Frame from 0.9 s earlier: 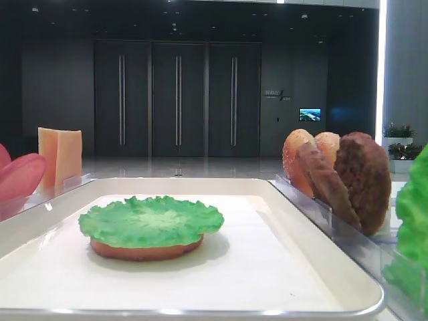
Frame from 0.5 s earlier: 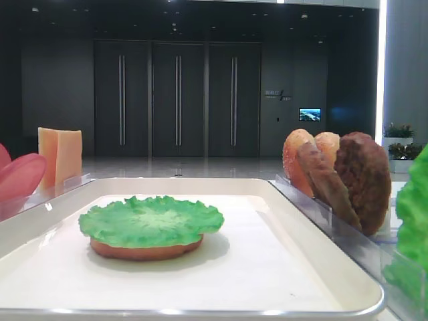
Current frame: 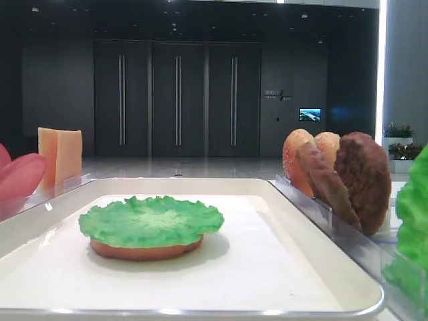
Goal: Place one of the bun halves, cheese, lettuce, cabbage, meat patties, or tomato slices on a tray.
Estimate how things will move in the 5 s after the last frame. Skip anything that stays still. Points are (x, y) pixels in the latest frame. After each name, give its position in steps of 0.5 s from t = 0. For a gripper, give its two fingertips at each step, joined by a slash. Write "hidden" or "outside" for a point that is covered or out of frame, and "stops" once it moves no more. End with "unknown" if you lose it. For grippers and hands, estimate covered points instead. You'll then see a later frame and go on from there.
red tomato slice: (17, 187) (17, 187) (17, 187) (17, 187) (17, 187) (21, 181) (40, 153) (60, 125) (105, 140) (152, 156) (177, 169)
robot's left gripper: outside outside outside outside/(11, 81) (16, 115)/(62, 112) (12, 159)/(59, 158) (11, 178)/(18, 178) (57, 114)/(63, 114) (133, 136)/(139, 133) (182, 135)/(186, 132) (170, 168)/(175, 165)

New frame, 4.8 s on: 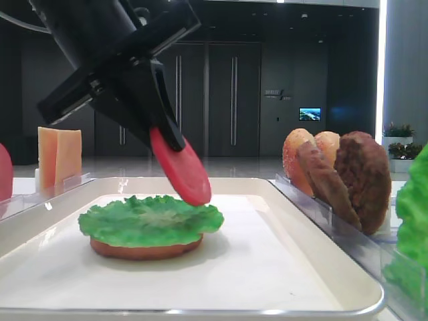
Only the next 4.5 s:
red tomato slice: (180, 166) (172, 174) (165, 182) (150, 205) (144, 215) stops
robot's left gripper: (175, 160)/(180, 156) (169, 170)/(174, 167) (151, 180)/(176, 166) (74, 195)/(126, 181) (82, 56)/(132, 45) outside outside outside stops

